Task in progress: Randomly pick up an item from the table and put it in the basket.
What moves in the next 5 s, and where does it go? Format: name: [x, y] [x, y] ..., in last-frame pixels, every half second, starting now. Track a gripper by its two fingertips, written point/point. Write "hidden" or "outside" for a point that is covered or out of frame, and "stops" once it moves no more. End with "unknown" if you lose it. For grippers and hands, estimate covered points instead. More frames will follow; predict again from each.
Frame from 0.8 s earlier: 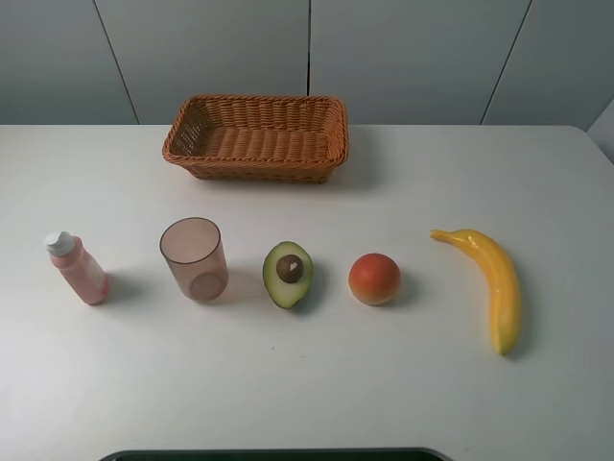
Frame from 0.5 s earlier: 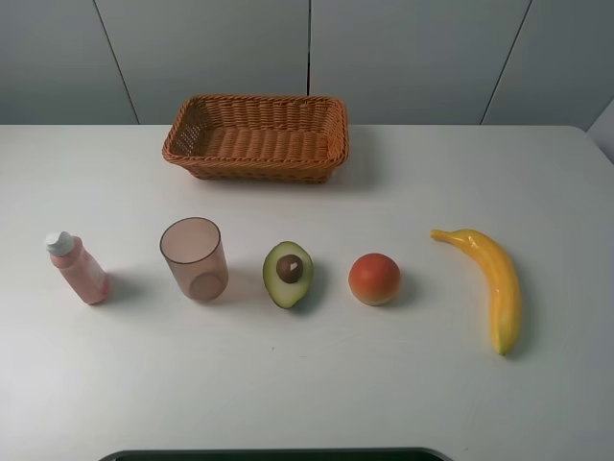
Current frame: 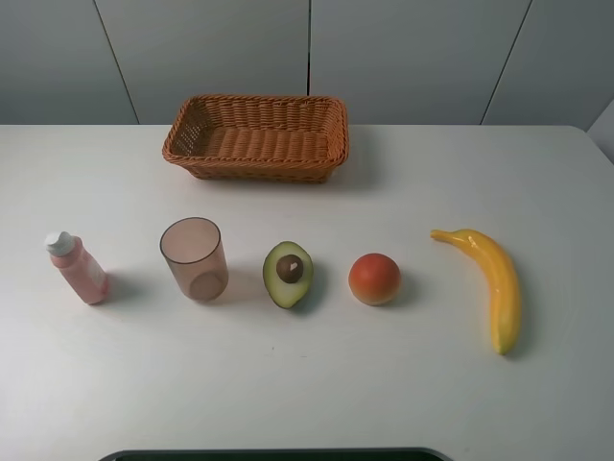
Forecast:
yellow banana: [495, 279] [495, 279] [495, 279] [495, 279] [495, 279] [495, 279] [492, 283] [490, 267] [469, 199] [320, 60] [255, 79]
black robot gripper: outside outside outside outside outside [462, 277]/[532, 269] [470, 287]/[516, 277] [480, 270]/[509, 260] [461, 205]/[487, 195] [323, 84]/[337, 67] [261, 108]/[267, 87]

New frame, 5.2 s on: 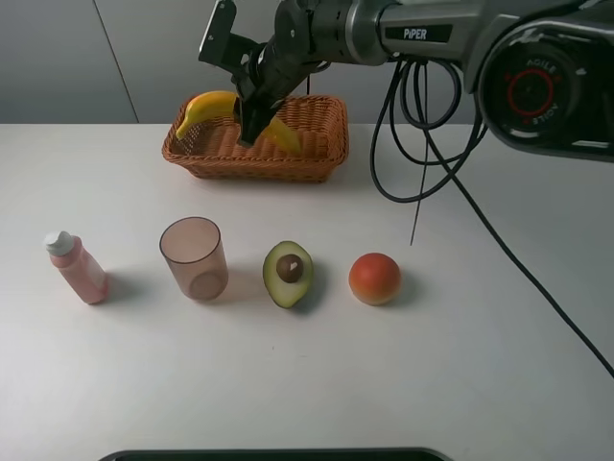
yellow banana: [240, 117] [246, 144] [245, 136] stops
black robot gripper: [245, 146]/[248, 124] [244, 145]/[236, 129] [255, 131]/[242, 120] outside outside outside outside outside outside outside outside

